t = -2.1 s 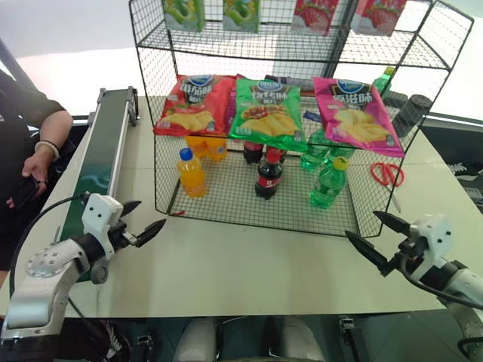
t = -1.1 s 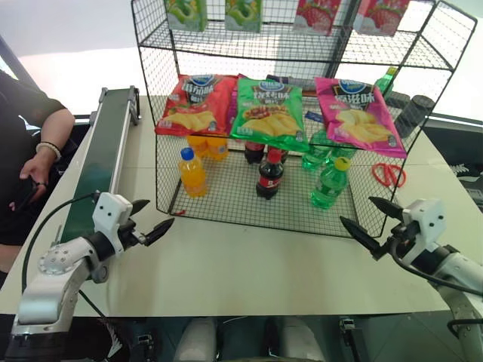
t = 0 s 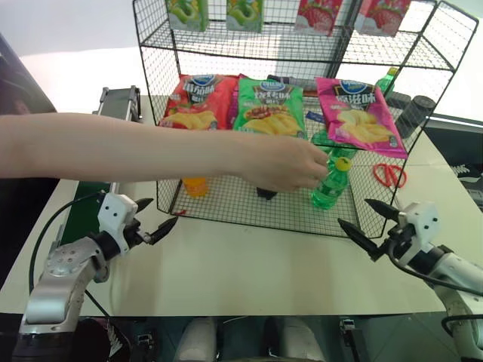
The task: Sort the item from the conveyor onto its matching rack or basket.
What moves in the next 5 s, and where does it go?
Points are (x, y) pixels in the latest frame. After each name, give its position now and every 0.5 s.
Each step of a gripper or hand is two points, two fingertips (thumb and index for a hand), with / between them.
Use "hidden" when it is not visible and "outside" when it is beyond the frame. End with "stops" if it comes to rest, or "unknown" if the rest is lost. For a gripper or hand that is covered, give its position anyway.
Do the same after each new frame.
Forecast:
green soda bottle with yellow cap: (330, 183) (330, 183) (312, 192) (112, 121) (79, 70) (100, 77) (97, 90) (93, 101) (88, 113) (83, 125) (79, 139)
left gripper: (153, 198)/(178, 216) (155, 196)/(180, 213) (156, 202)/(180, 219) (157, 200)/(181, 218) (159, 194)/(185, 211) (159, 192)/(185, 209) (160, 190)/(185, 207) (153, 191)/(178, 207) (98, 189)/(133, 193) (44, 193)/(89, 185) (38, 198)/(85, 190)
right gripper: (337, 219)/(365, 199) (331, 213)/(358, 194) (331, 222)/(358, 201) (332, 219)/(360, 199) (330, 210)/(358, 190) (328, 207)/(356, 187) (325, 203)/(352, 183) (321, 203)/(348, 184) (314, 206)/(339, 185) (282, 220)/(303, 193) (256, 245)/(272, 210)
hand on the left: outside outside outside (41, 193)/(50, 193) (30, 200)/(43, 205) (30, 200)/(40, 206) (19, 190)/(21, 212) (13, 179)/(4, 206) (6, 176)/(1, 206) (0, 177)/(1, 205) (0, 176)/(0, 202)
hand on the right: (323, 155)/(330, 158) (341, 164)/(363, 156) (320, 164)/(331, 164) (84, 83)/(105, 74) (64, 47)/(76, 44) (88, 53)/(97, 47) outside outside outside outside outside

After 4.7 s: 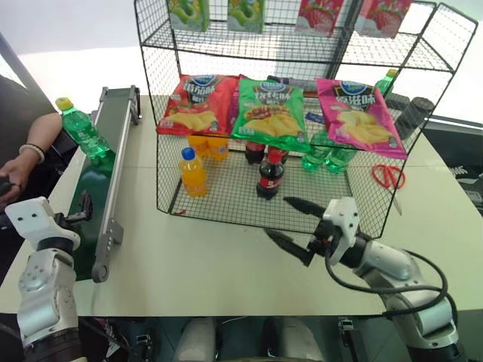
green soda bottle with yellow cap: (82, 130) (76, 145) (69, 160) (61, 179) (94, 184) (155, 179) (239, 203) (259, 210) (300, 199) (331, 185) (329, 180)
left gripper: (39, 198)/(85, 190) (37, 198)/(85, 190) (42, 197)/(90, 189) (46, 196)/(92, 189) (85, 192)/(124, 191) (148, 186)/(177, 194) (238, 202)/(252, 229) (259, 200)/(275, 237) (245, 191)/(264, 221) (242, 184)/(262, 213) (246, 189)/(266, 219)
right gripper: (264, 229)/(283, 198) (251, 256)/(265, 218) (242, 267)/(253, 226) (239, 266)/(250, 225) (245, 255)/(257, 216) (255, 238)/(269, 202) (247, 228)/(266, 194) (246, 224)/(263, 197) (286, 204)/(308, 192) (318, 183)/(344, 183) (314, 179)/(343, 178)

